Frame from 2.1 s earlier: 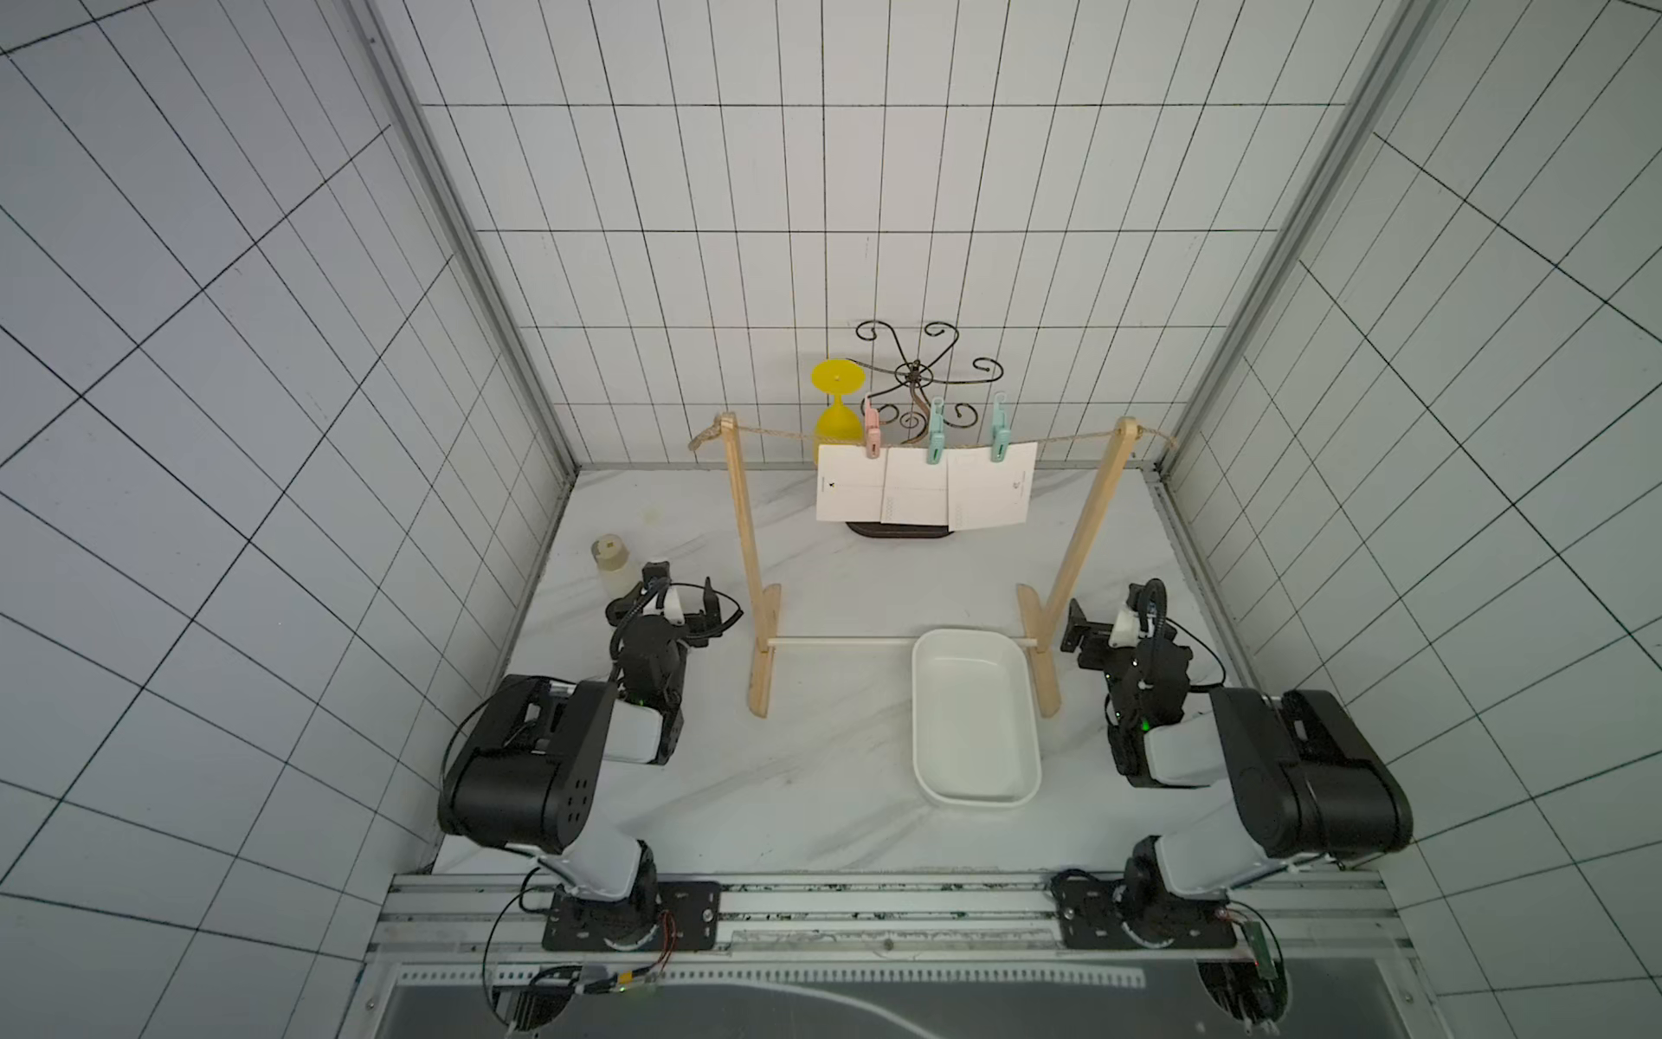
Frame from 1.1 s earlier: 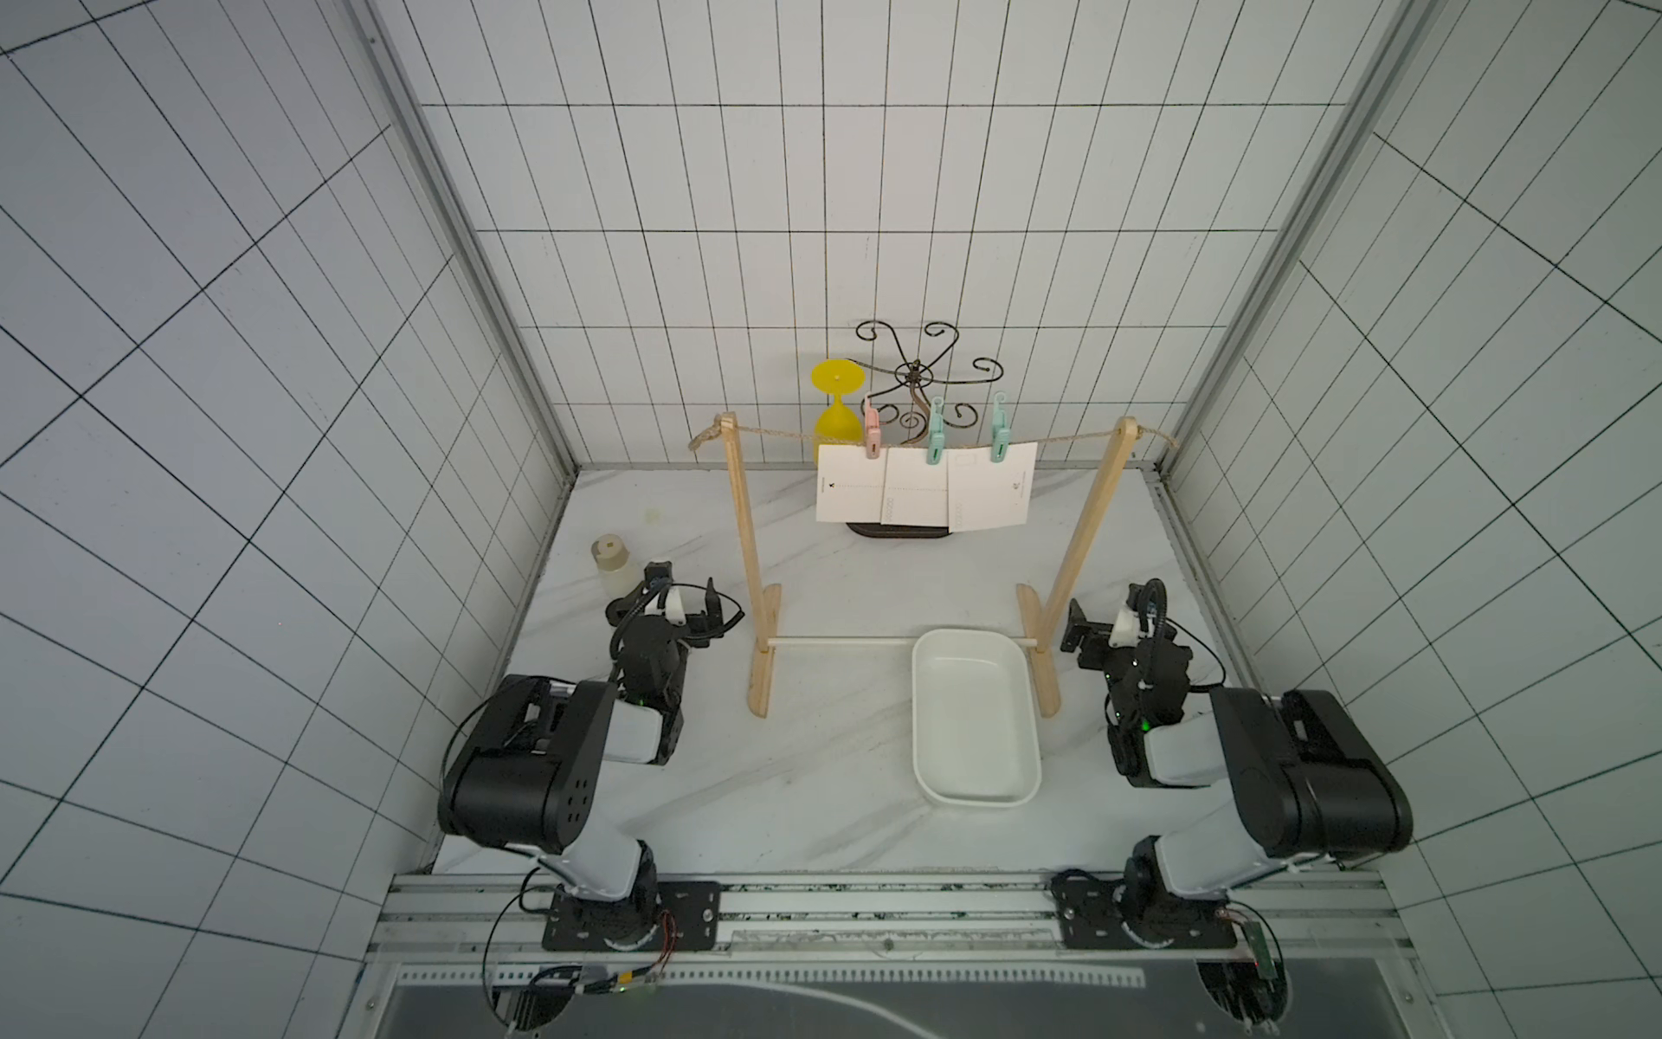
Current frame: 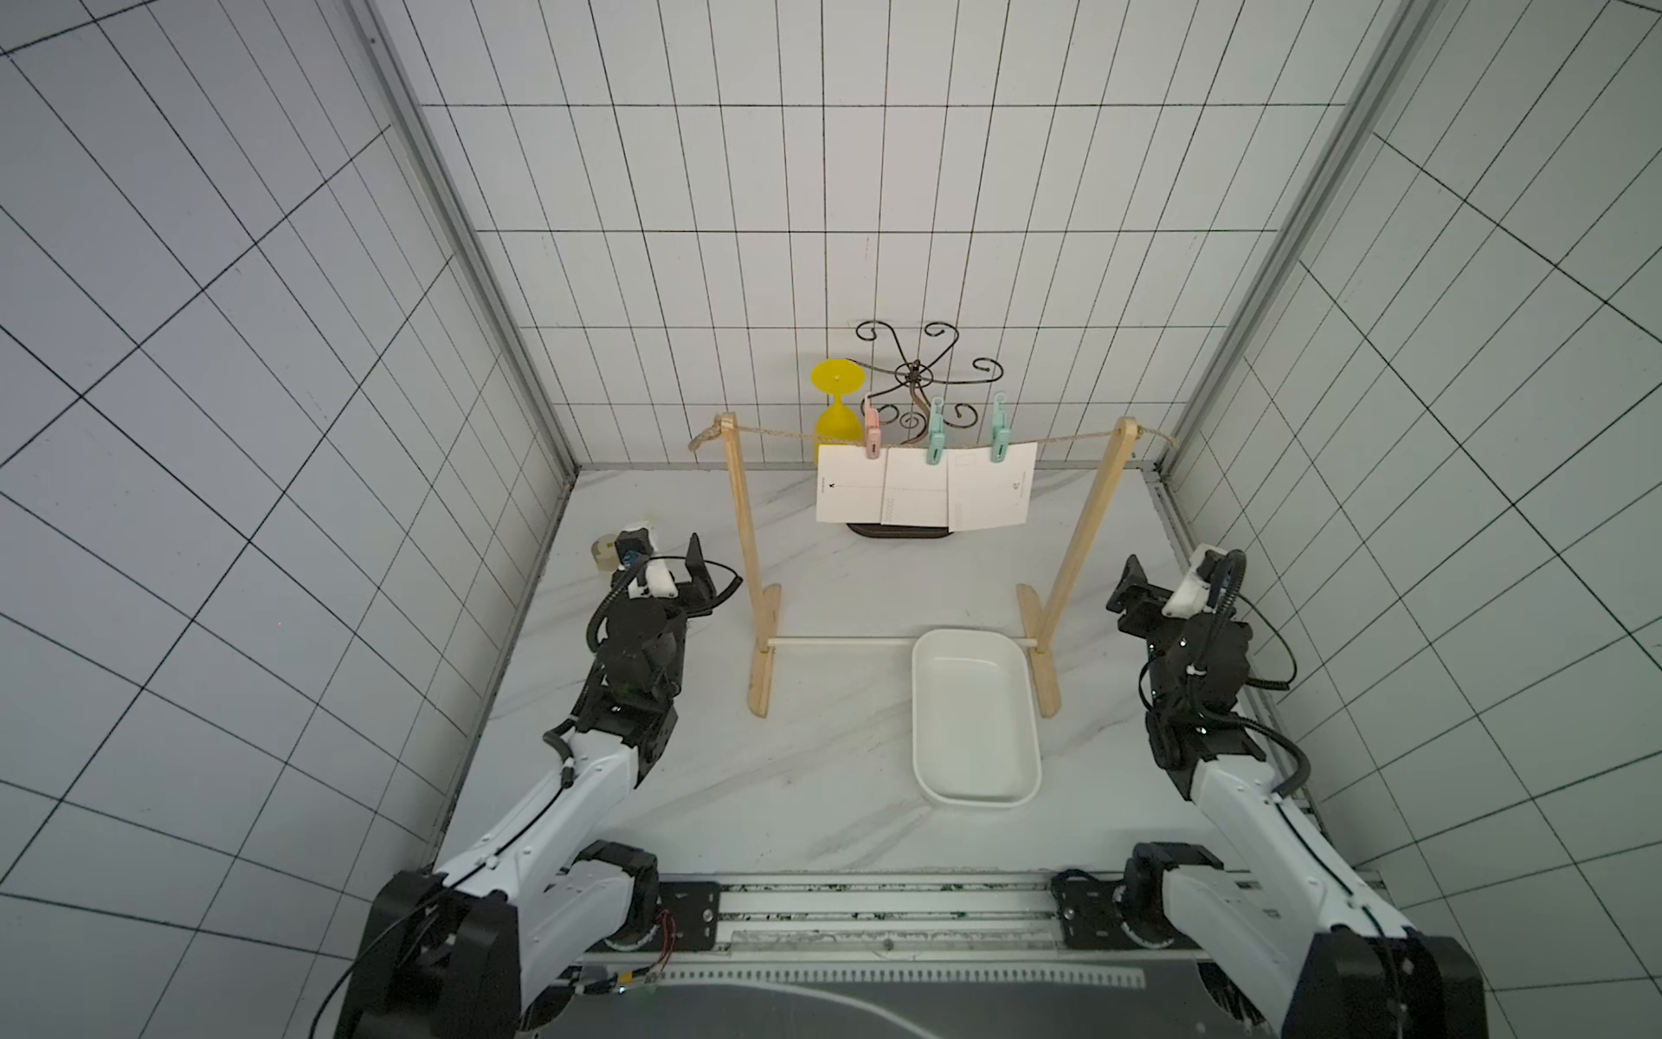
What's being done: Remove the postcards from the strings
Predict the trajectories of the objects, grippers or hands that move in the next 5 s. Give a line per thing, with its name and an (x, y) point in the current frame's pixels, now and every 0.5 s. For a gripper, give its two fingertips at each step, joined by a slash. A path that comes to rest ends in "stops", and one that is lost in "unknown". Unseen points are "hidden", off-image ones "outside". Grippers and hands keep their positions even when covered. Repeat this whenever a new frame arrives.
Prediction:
robot's left gripper: (648, 545)/(695, 538) (714, 529)/(762, 534) (871, 564)/(911, 594) (931, 540)/(969, 573) (927, 510)/(965, 537) (940, 499)/(976, 526) (955, 498)/(989, 527) (966, 503)/(998, 532) (972, 499)/(995, 520) (977, 507)/(995, 524) (978, 515)/(978, 516)
robot's right gripper: (1131, 558)/(1192, 577) (1138, 528)/(1203, 540) (1148, 486)/(1213, 472) (1064, 398)/(1114, 366) (1007, 349)/(1057, 315) (1000, 359)/(1051, 322) (1002, 359)/(1054, 320) (1000, 362)/(1051, 323) (1003, 364)/(1054, 325) (1002, 367)/(1052, 328) (996, 379)/(1043, 337)

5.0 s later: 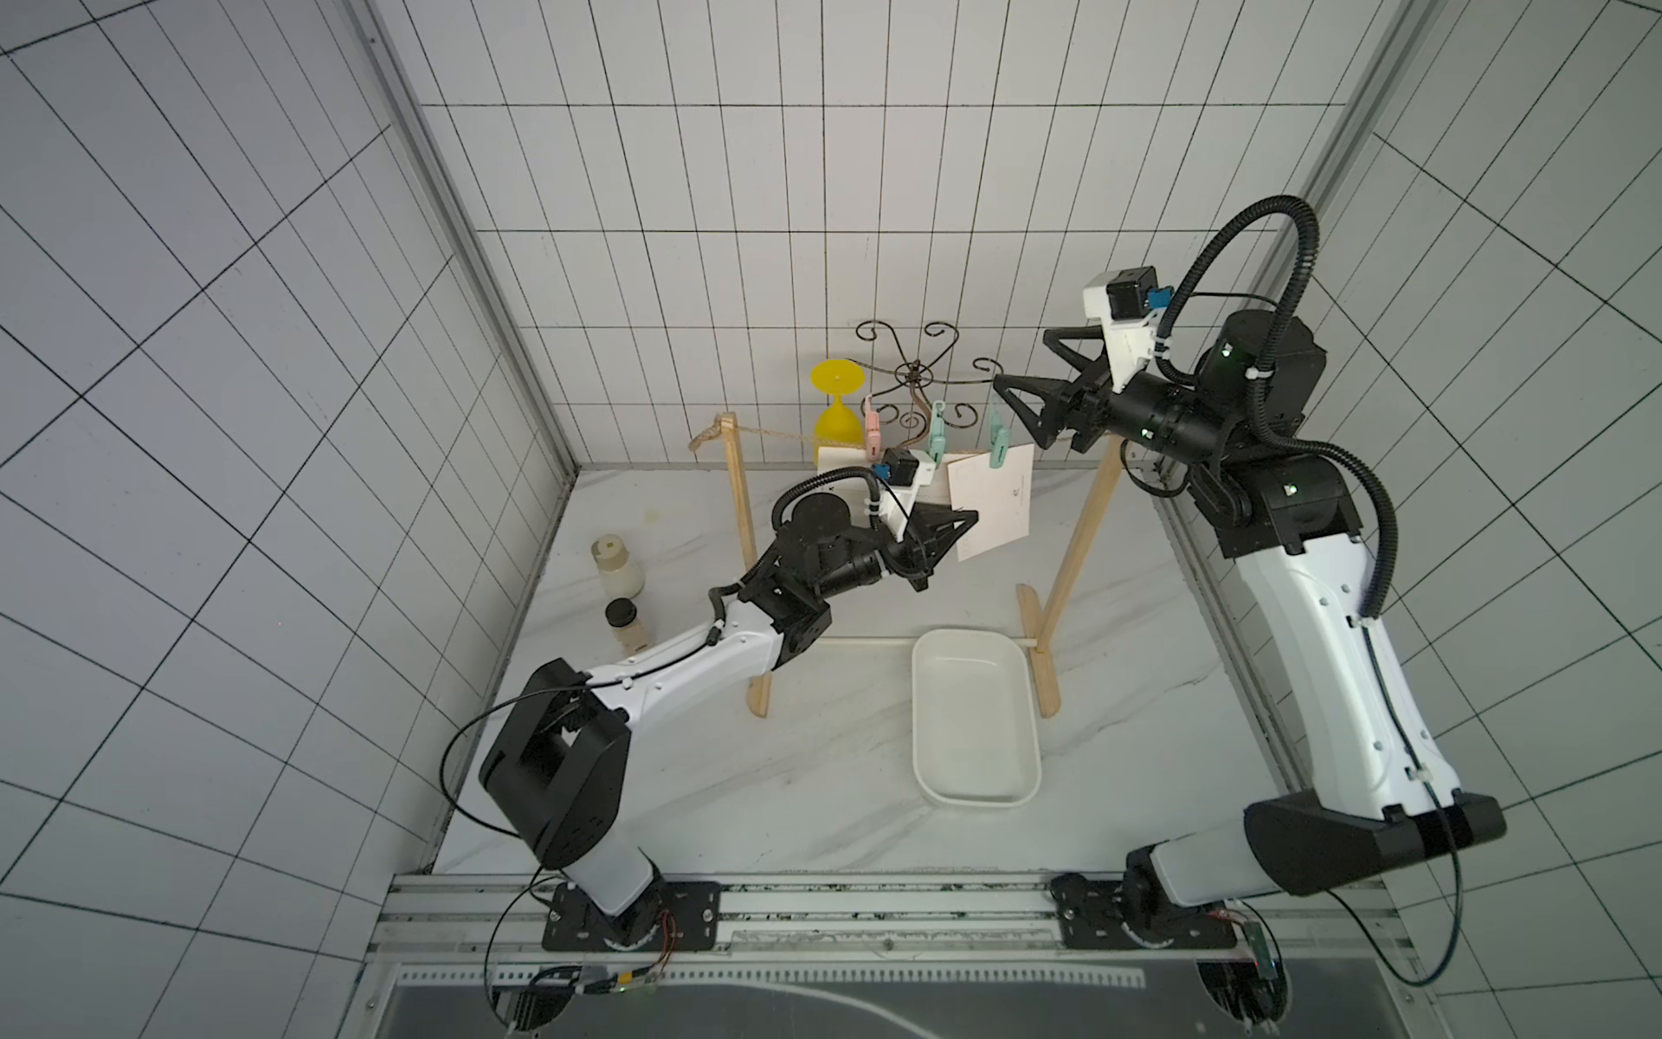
robot's right gripper: (995, 381)/(1042, 338) (979, 414)/(1022, 367) (966, 444)/(1004, 397) (962, 456)/(991, 409) (956, 462)/(982, 414) (956, 461)/(974, 420) (965, 461)/(980, 420) (972, 461)/(981, 426) stops

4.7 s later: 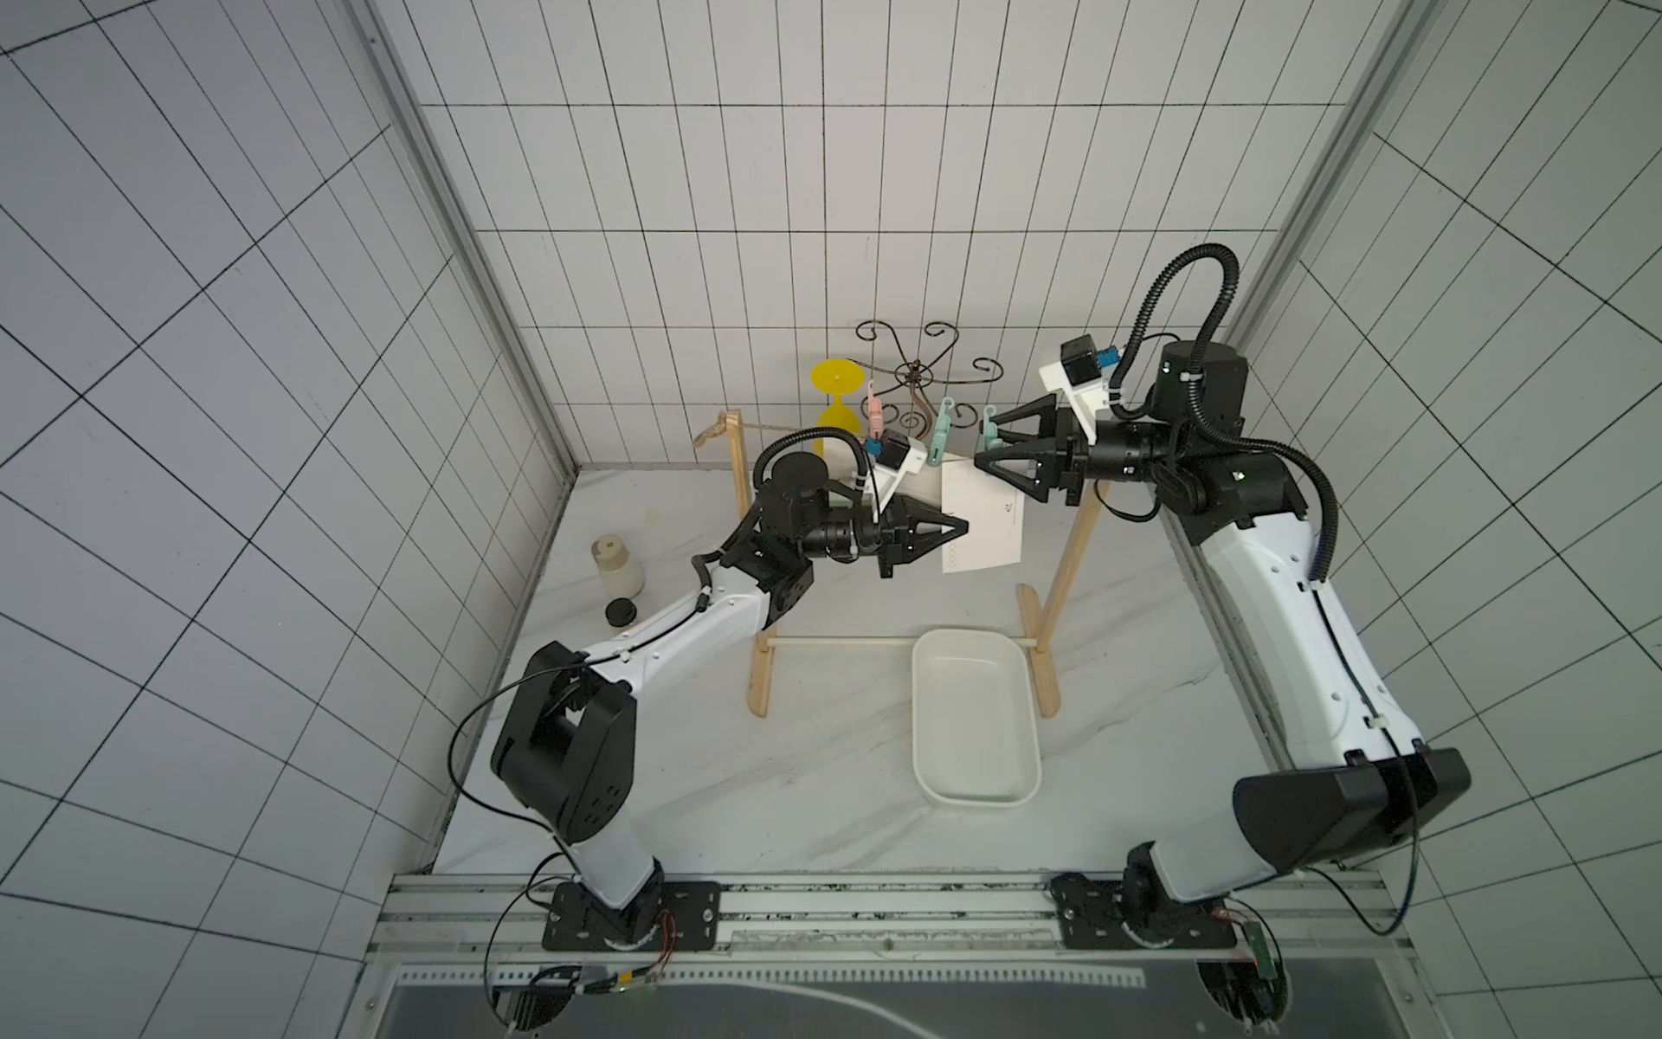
cream postcard: (982, 517) (982, 517) (982, 517) (984, 517) (984, 517) (983, 518) (979, 528) (950, 556) (891, 613) (860, 686) (858, 717)
teal clothespin: (989, 442) (989, 444) (989, 444) (989, 444) (992, 439) (999, 429) (1014, 413) (1026, 459) (1020, 579) (987, 674) (969, 710)
robot's left gripper: (967, 527)/(967, 527) (967, 527)/(967, 528) (967, 527)/(967, 528) (967, 529)/(967, 529) (967, 528)/(967, 529) (968, 531)/(968, 532) (961, 537)/(962, 537) (943, 557)/(944, 558) (875, 631)/(876, 632) (846, 707)/(847, 707) (850, 729)/(851, 729)
robot's right gripper: (977, 458)/(982, 428) (980, 456)/(983, 430) (980, 453)/(982, 431) (979, 447)/(981, 431) (979, 440)/(981, 429) (993, 417)/(996, 407) (999, 393)/(1003, 384) (1032, 427)/(1035, 415) (1008, 563)/(1012, 555) (975, 658)/(980, 655) (959, 694)/(965, 693)

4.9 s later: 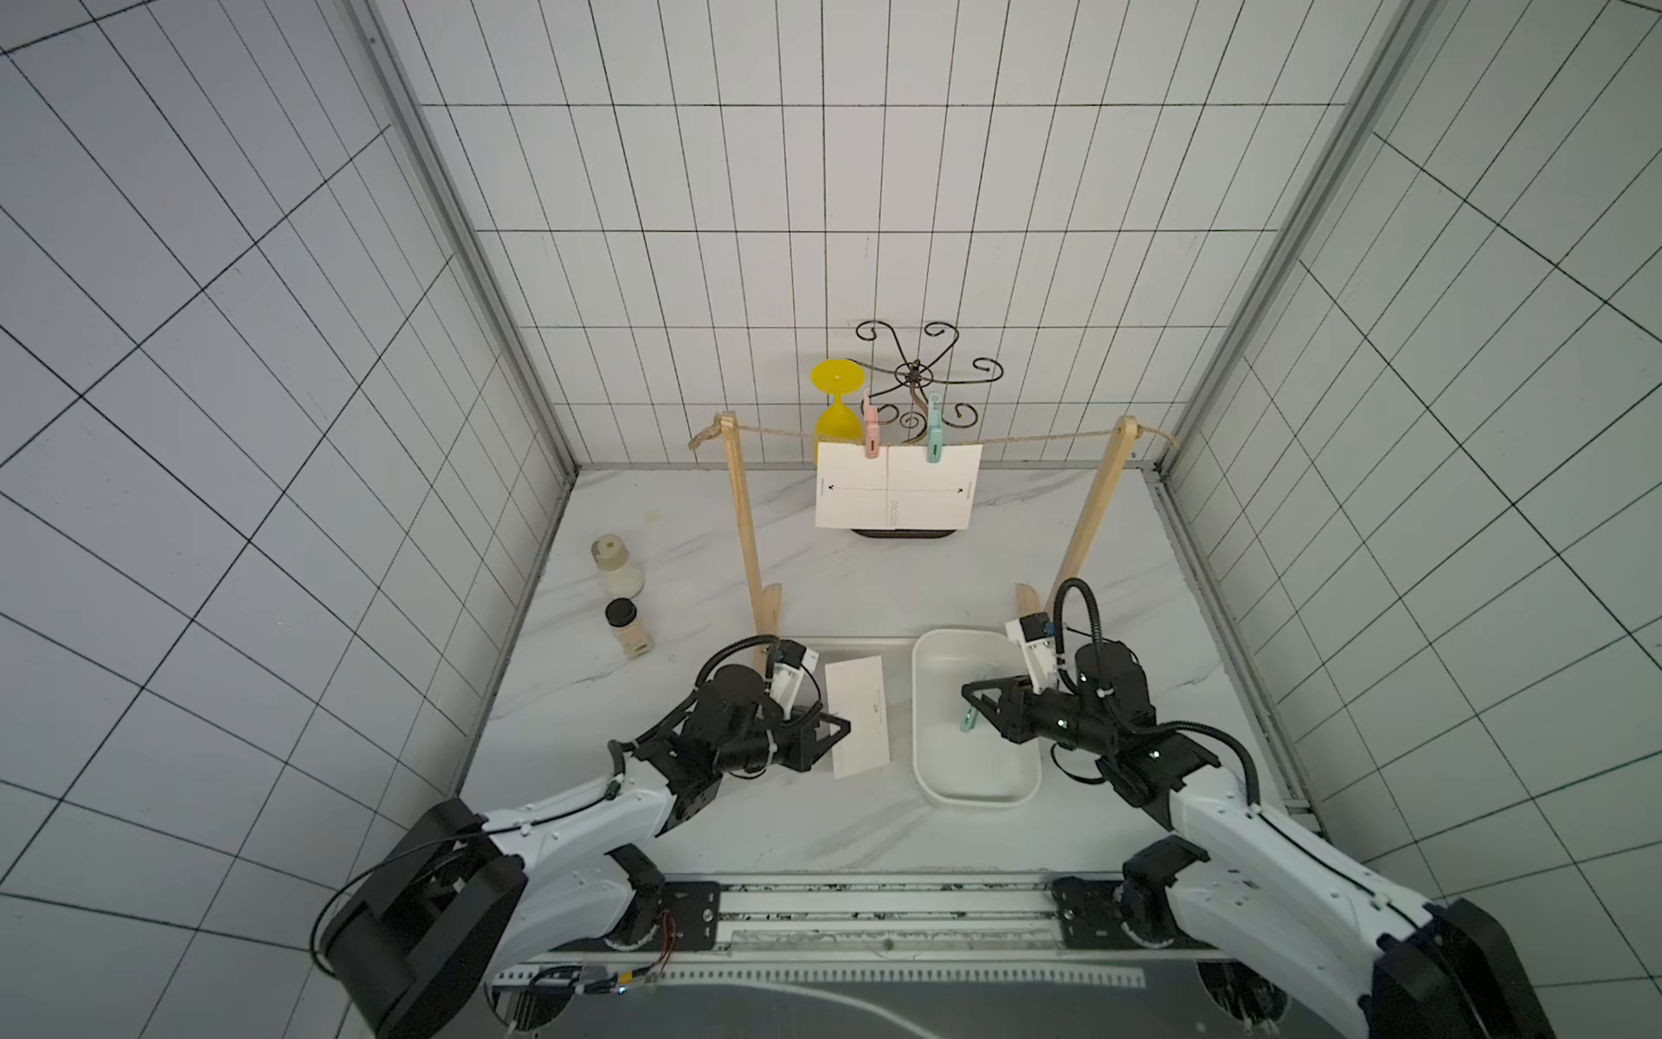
teal clothespin: (974, 712) (950, 705) (935, 701) stops
robot's left gripper: (849, 728)/(849, 728) (839, 725)/(853, 728) (805, 702)/(824, 704) (801, 608)/(824, 615) (834, 532)/(863, 546) (859, 492)/(890, 509) (881, 481)/(913, 501) (896, 486)/(927, 508) (912, 488)/(933, 507) (932, 505)/(933, 506) (926, 508)/(927, 509)
robot's right gripper: (961, 692)/(967, 691) (953, 701)/(968, 699) (962, 694)/(985, 692) (972, 596)/(998, 584) (974, 532)/(1002, 505) (946, 459)/(977, 424) (947, 442)/(979, 404) (952, 431)/(984, 391) (945, 427)/(977, 388) (944, 421)/(976, 384) (925, 401)/(955, 359)

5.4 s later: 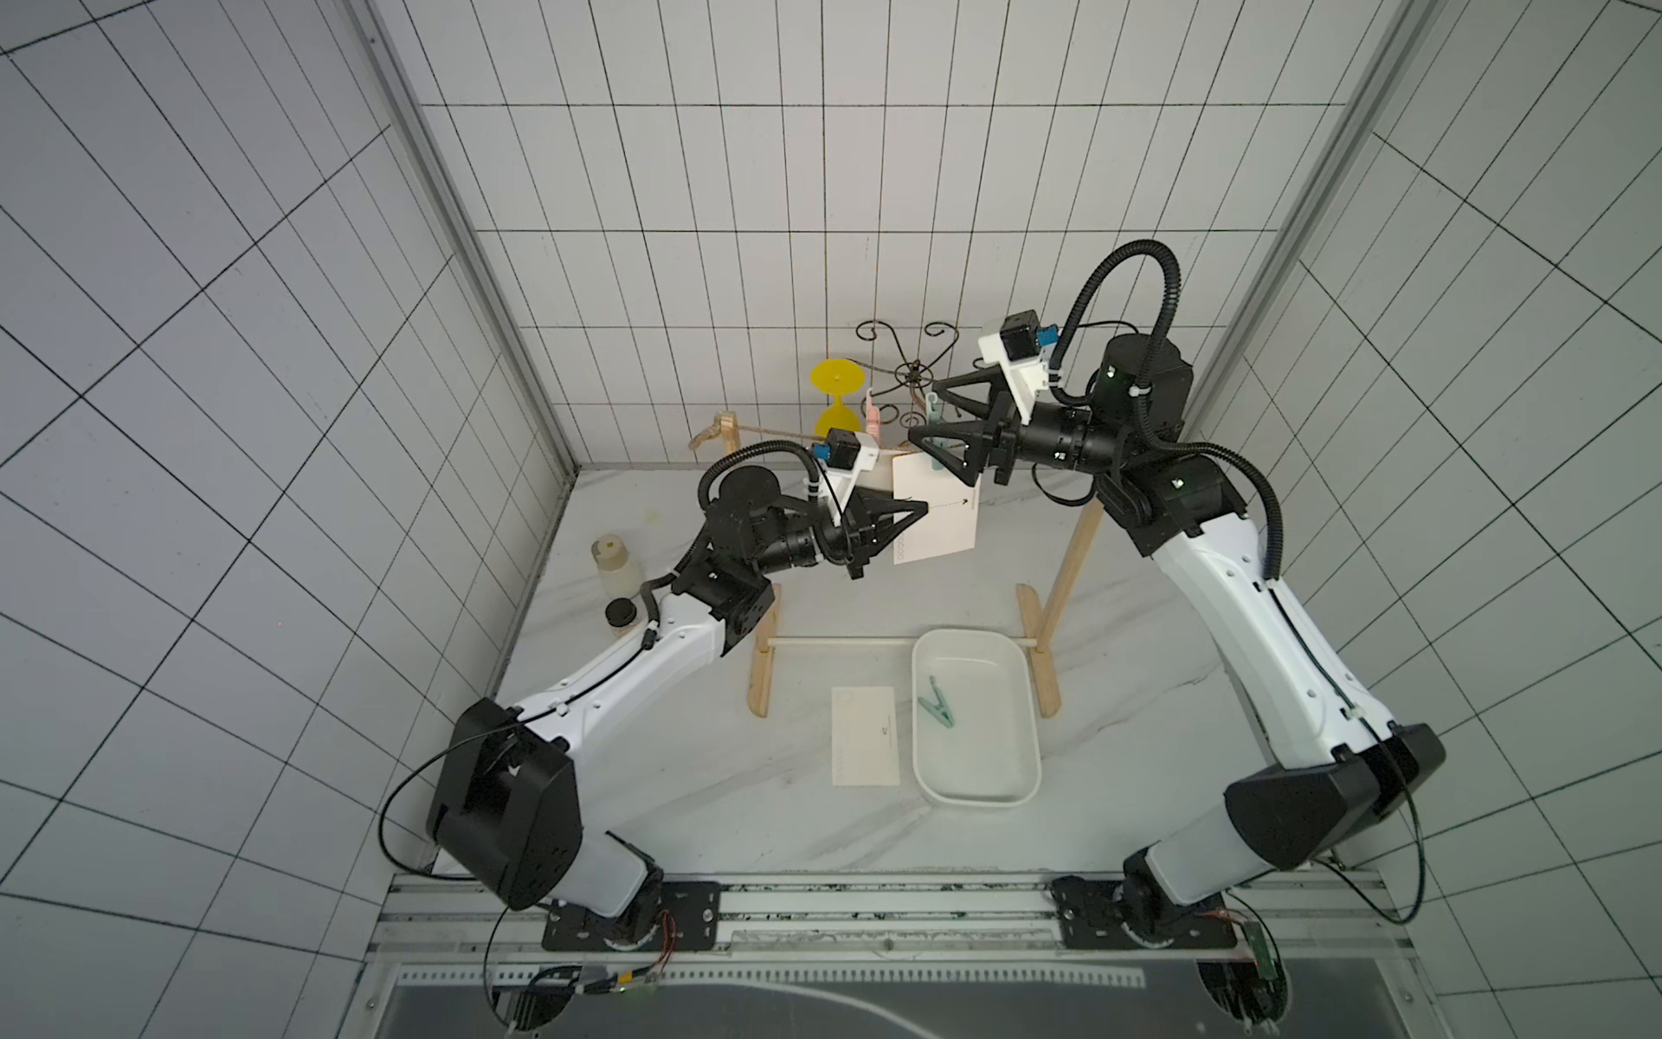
cream postcard: (935, 507) (932, 508) (930, 512) (929, 515) (927, 517) (927, 517) (927, 517) (929, 514) (928, 517) (919, 527) (887, 565)
teal clothespin: (932, 431) (935, 433) (935, 439) (935, 442) (937, 446) (938, 448) (940, 451) (943, 435) (954, 407) (979, 400) (1007, 464)
robot's left gripper: (925, 506)/(926, 507) (922, 508)/(923, 509) (921, 512)/(921, 513) (920, 515)/(921, 516) (919, 514)/(919, 515) (917, 514)/(918, 515) (917, 516)/(918, 517) (919, 512)/(920, 513) (921, 520)/(921, 521) (910, 528)/(910, 529) (876, 557)/(876, 558)
robot's right gripper: (912, 431)/(934, 388) (909, 452)/(925, 409) (910, 457)/(920, 422) (910, 459)/(917, 427) (920, 461)/(923, 431) (923, 457)/(924, 437) (925, 448)/(925, 441) (927, 424)/(929, 417) (944, 380)/(948, 373) (962, 369)/(967, 361) (1008, 436)/(1012, 427)

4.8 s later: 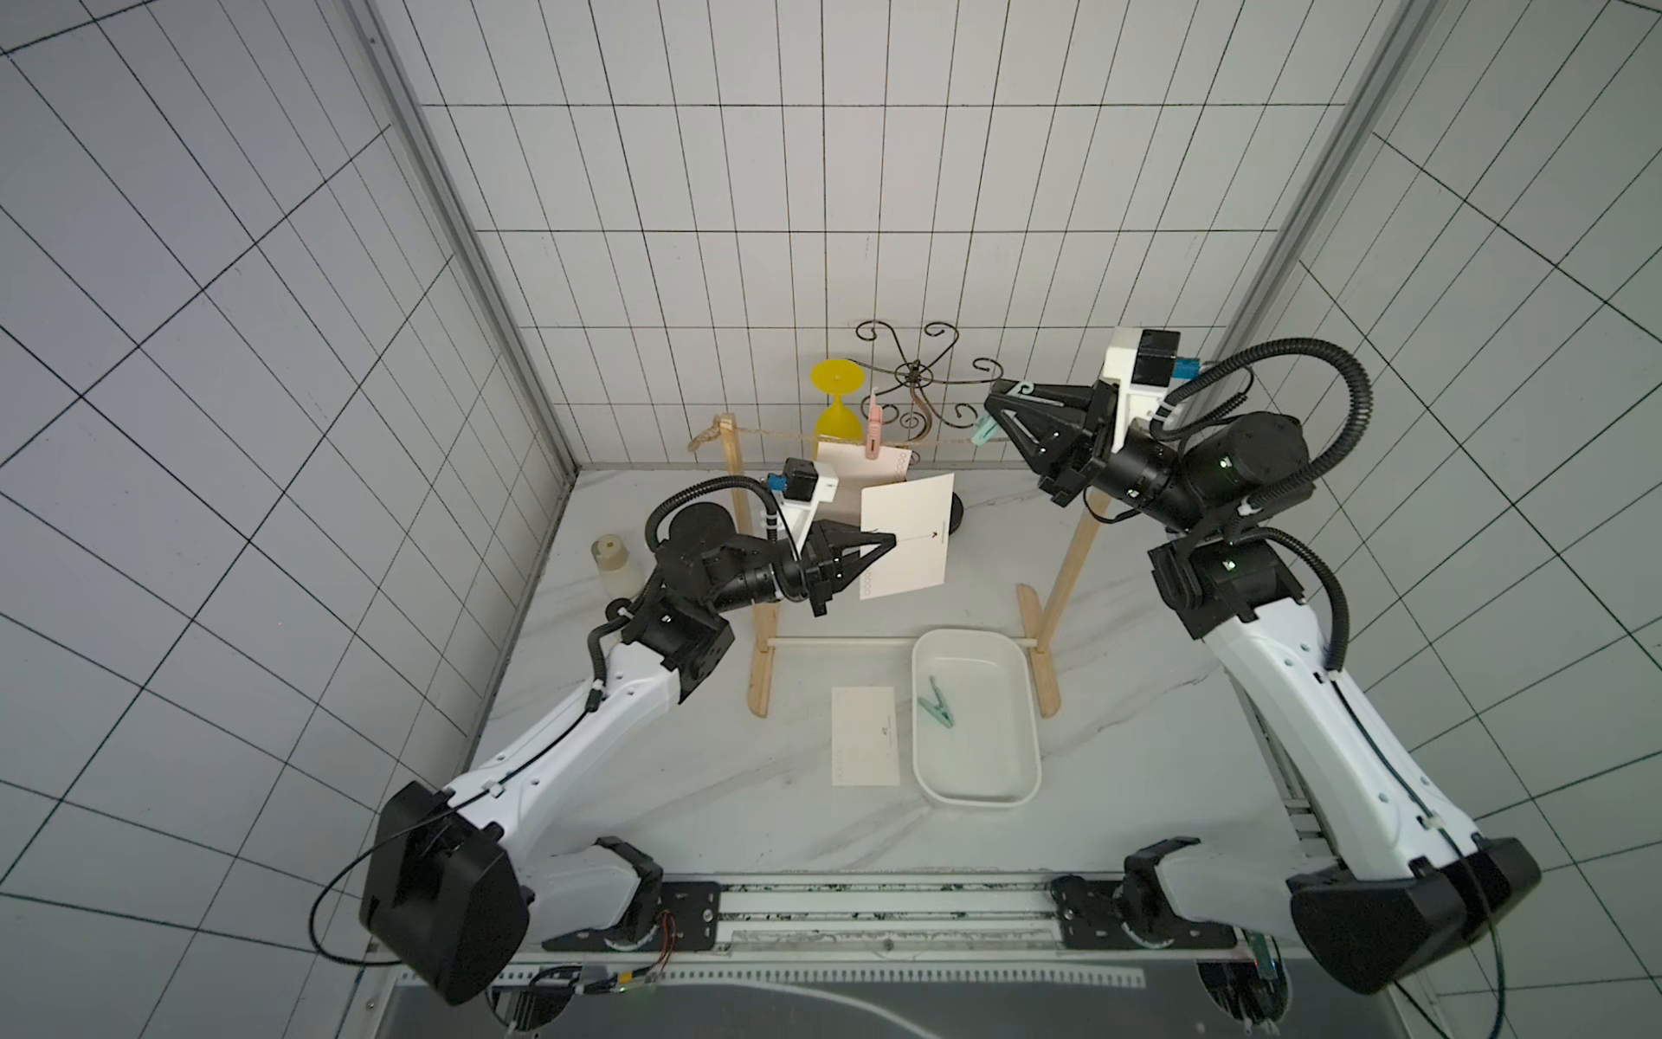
cream postcard: (906, 535) (857, 610) (849, 694) (844, 735) (846, 744) stops
teal clothespin: (1002, 416) (1013, 538) (984, 652) (966, 709) (955, 729) stops
robot's left gripper: (894, 539)/(894, 540) (847, 611)/(848, 611) (843, 691)/(843, 692) (838, 732)/(839, 732) (820, 726)/(836, 727) (796, 704)/(816, 707) (784, 618)/(808, 625) (769, 542)/(804, 553) (769, 479)/(814, 493) (798, 467)/(837, 486) (818, 472)/(853, 495)
robot's right gripper: (990, 395)/(995, 386) (1003, 521)/(1008, 514) (971, 633)/(975, 630) (957, 687)/(961, 686) (951, 691)/(972, 689) (957, 689)/(979, 685) (965, 597)/(988, 584) (970, 525)/(992, 498) (954, 485)/(972, 450) (939, 459)/(955, 420) (935, 459)/(950, 419)

